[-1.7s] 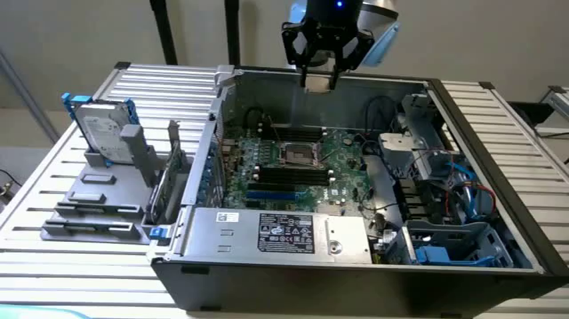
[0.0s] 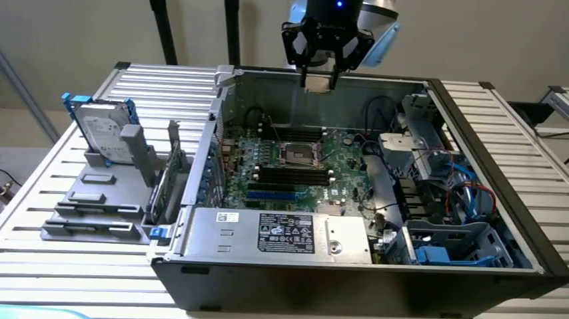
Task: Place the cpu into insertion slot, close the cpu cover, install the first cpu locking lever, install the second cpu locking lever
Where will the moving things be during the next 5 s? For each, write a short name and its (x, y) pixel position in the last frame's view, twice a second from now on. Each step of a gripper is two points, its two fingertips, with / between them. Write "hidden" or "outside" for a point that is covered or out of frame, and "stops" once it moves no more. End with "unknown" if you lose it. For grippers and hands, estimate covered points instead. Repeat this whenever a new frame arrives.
square silver CPU: (317, 84) (312, 87) (307, 90) (302, 93) (302, 97) (302, 101) (302, 105) (303, 109) (304, 113) (304, 117) (305, 121)
gripper: (328, 88)/(304, 85) (328, 88)/(303, 86) (319, 92)/(294, 90) (314, 96)/(290, 94) (313, 100)/(289, 98) (313, 104)/(289, 102) (313, 108)/(290, 106) (313, 112)/(290, 110) (312, 116)/(290, 114) (314, 119)/(292, 118) (315, 123)/(292, 122)

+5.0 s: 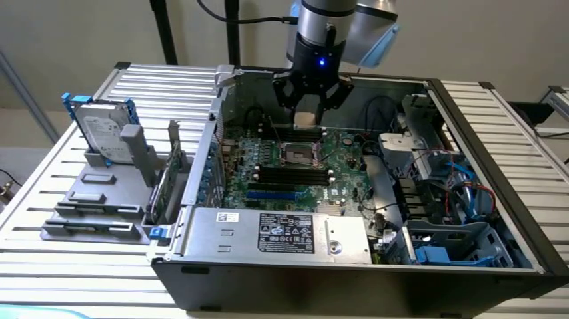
gripper: (315, 123)/(292, 122) (314, 128)/(292, 127) (314, 130)/(292, 128) (315, 131)/(293, 128) (316, 132)/(294, 127) stops

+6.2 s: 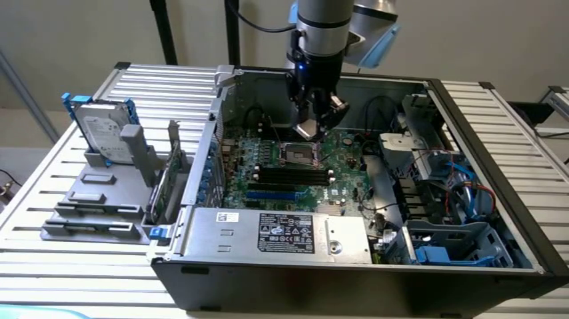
gripper: (317, 137)/(303, 125) (317, 138)/(304, 125) (317, 138)/(305, 125) (317, 139)/(306, 125) (316, 140)/(308, 125) (316, 140)/(309, 126) (315, 141)/(310, 126) (314, 141)/(311, 127) (311, 143)/(308, 129) (304, 146)/(302, 131) (302, 149)/(300, 134)

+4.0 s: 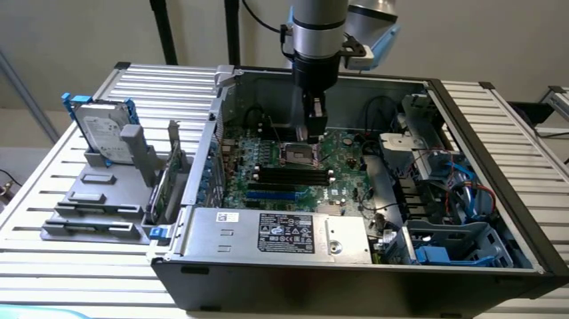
square silver CPU: (308, 132) (303, 135) (301, 137) (300, 140) (299, 142) (299, 145) (299, 147) stops
gripper: (311, 143)/(308, 129) (304, 146)/(302, 131) (302, 149)/(300, 134) (301, 152)/(299, 137) (301, 155)/(299, 140) (300, 158)/(298, 143) (299, 159)/(298, 144) stops

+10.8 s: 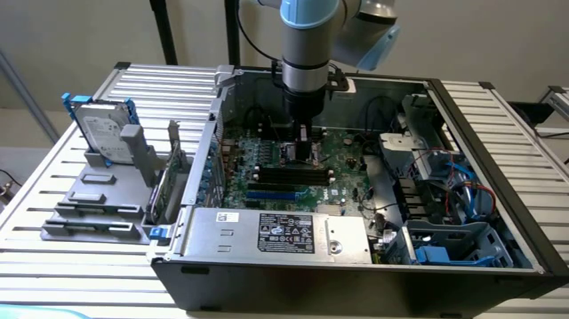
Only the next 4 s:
gripper: (299, 162)/(298, 143) (297, 157)/(296, 138) (286, 153)/(286, 142) (277, 149)/(277, 144) (277, 146)/(277, 146) (277, 146)/(277, 146) (277, 146)/(277, 146) (277, 146)/(277, 146) (284, 145)/(284, 144)

